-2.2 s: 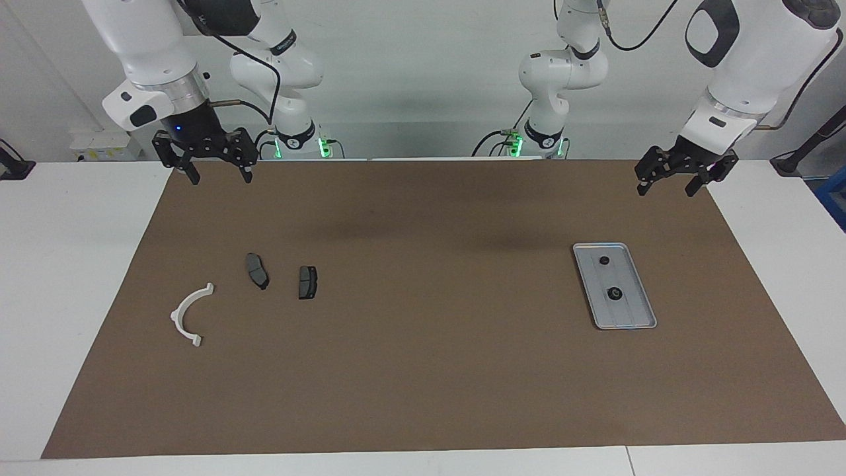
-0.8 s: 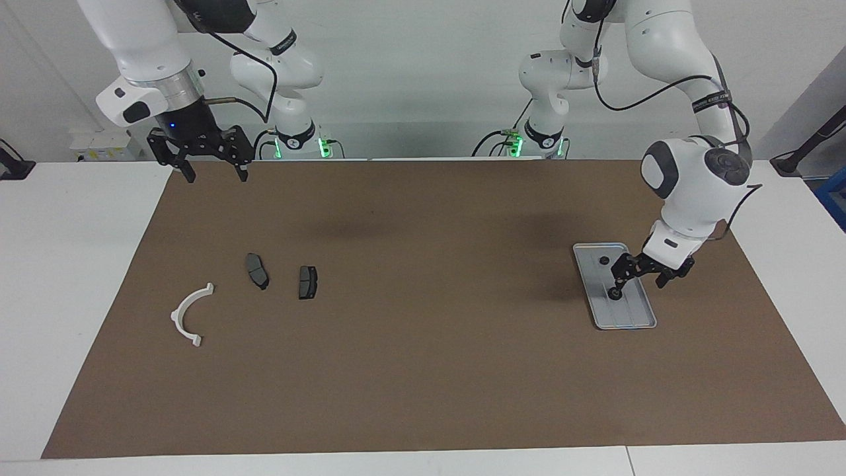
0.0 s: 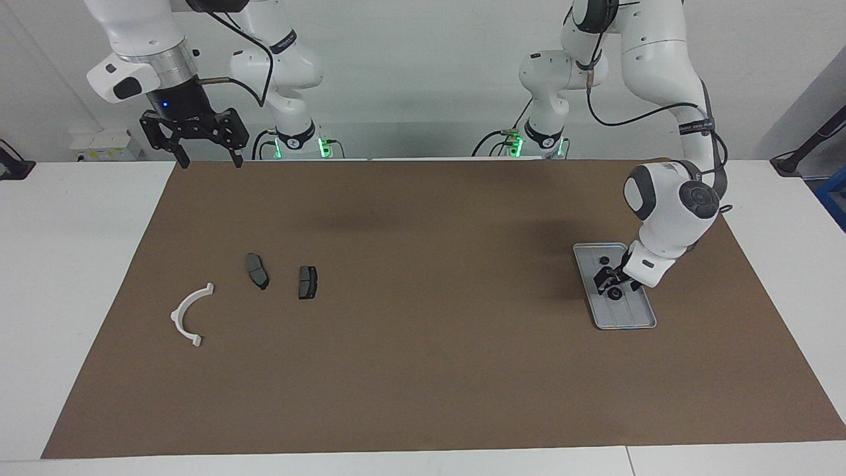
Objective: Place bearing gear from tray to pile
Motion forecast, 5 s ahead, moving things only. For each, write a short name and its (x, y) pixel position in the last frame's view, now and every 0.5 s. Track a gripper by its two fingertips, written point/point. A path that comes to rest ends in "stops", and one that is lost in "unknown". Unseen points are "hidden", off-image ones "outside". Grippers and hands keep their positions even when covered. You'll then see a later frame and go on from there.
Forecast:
larger black bearing gear: (615, 294) (615, 294) (615, 294) (607, 294) (553, 288) (467, 281) (450, 281) stops
robot's left gripper: (603, 293)/(633, 289) (600, 293)/(629, 289) (601, 293)/(625, 290) (607, 294)/(620, 292) (543, 290)/(555, 286) (448, 284)/(459, 279) (442, 284)/(454, 278) (490, 270)/(522, 258) (584, 251)/(618, 250) (592, 258)/(617, 257) (596, 260)/(620, 258)
robot's right gripper: (188, 165)/(237, 164) (191, 164)/(240, 163) (190, 164)/(239, 163) (192, 166)/(237, 163) (193, 166)/(238, 163) (194, 166)/(239, 163) (218, 167)/(257, 164) (262, 179)/(303, 178) (332, 202)/(368, 206) (394, 237)/(428, 244) (428, 273)/(460, 283)

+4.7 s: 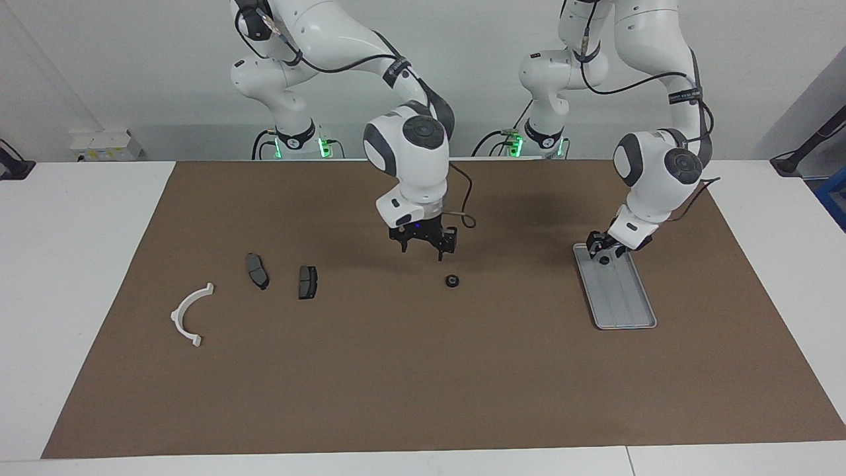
larger black bearing gear: (452, 280) (452, 280) (452, 280) (452, 280) (452, 280) (454, 280) (454, 280) (433, 272) (350, 275) (257, 300) (252, 328)
smaller black bearing gear: (604, 260) (604, 260) (604, 260) (604, 260) (604, 260) (615, 249) (624, 239) (615, 237) (551, 245) (458, 263) (453, 274)
robot's left gripper: (593, 257)/(617, 256) (596, 260)/(618, 259) (596, 260)/(616, 258) (596, 262)/(613, 260) (598, 263)/(609, 262) (607, 255)/(615, 255) (626, 238)/(636, 237) (614, 237)/(623, 236) (566, 245)/(575, 243) (452, 268)/(460, 266) (446, 288)/(454, 285)
robot's right gripper: (405, 250)/(438, 258) (432, 281)/(463, 291) (439, 285)/(471, 295) (441, 278)/(472, 287) (437, 280)/(465, 288) (444, 279)/(465, 285) (450, 280)/(462, 283) (436, 274)/(448, 278) (347, 259)/(363, 260) (247, 301)/(264, 297) (236, 342)/(252, 339)

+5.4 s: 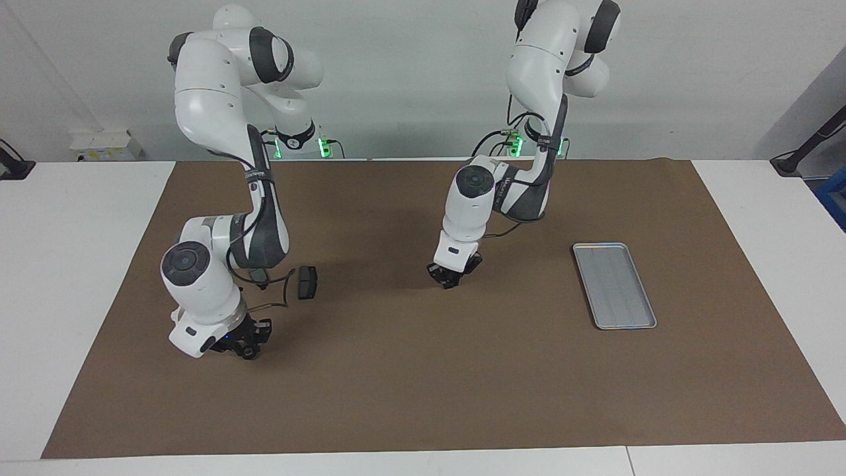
robot's left gripper: (446, 288)/(453, 285) (446, 288)/(453, 285) (441, 289)/(457, 283) (490, 273)/(521, 259) (604, 236)/(639, 227) (631, 209)/(668, 201) (631, 202)/(668, 195) (631, 212)/(669, 205) stops
robot's right gripper: (241, 352)/(256, 349) (233, 351)/(268, 343) (270, 310)/(312, 307) (352, 271)/(392, 277) (419, 247)/(456, 256) (435, 269)/(469, 278) (432, 276)/(466, 287) (429, 279)/(459, 289) (432, 279)/(459, 288) (442, 280)/(454, 284) (444, 281)/(452, 284)

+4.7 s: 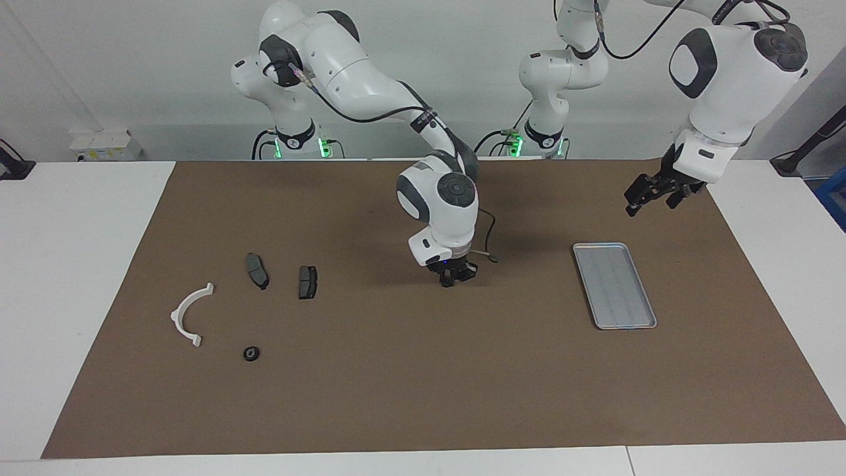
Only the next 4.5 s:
smaller black bearing gear: (447, 283) (442, 282) (373, 299) (301, 334) (287, 348) stops
robot's left gripper: (633, 212)/(671, 205) (634, 212)/(671, 205) (644, 200)/(682, 193) (642, 193)/(680, 186) stops
robot's right gripper: (444, 281)/(452, 284) (440, 279)/(448, 282) (365, 297)/(376, 298) (286, 334)/(297, 333) (283, 348)/(293, 347) (279, 350)/(297, 347) (262, 349)/(302, 344) (246, 339)/(289, 334) (214, 253)/(262, 251) (194, 176)/(243, 171)

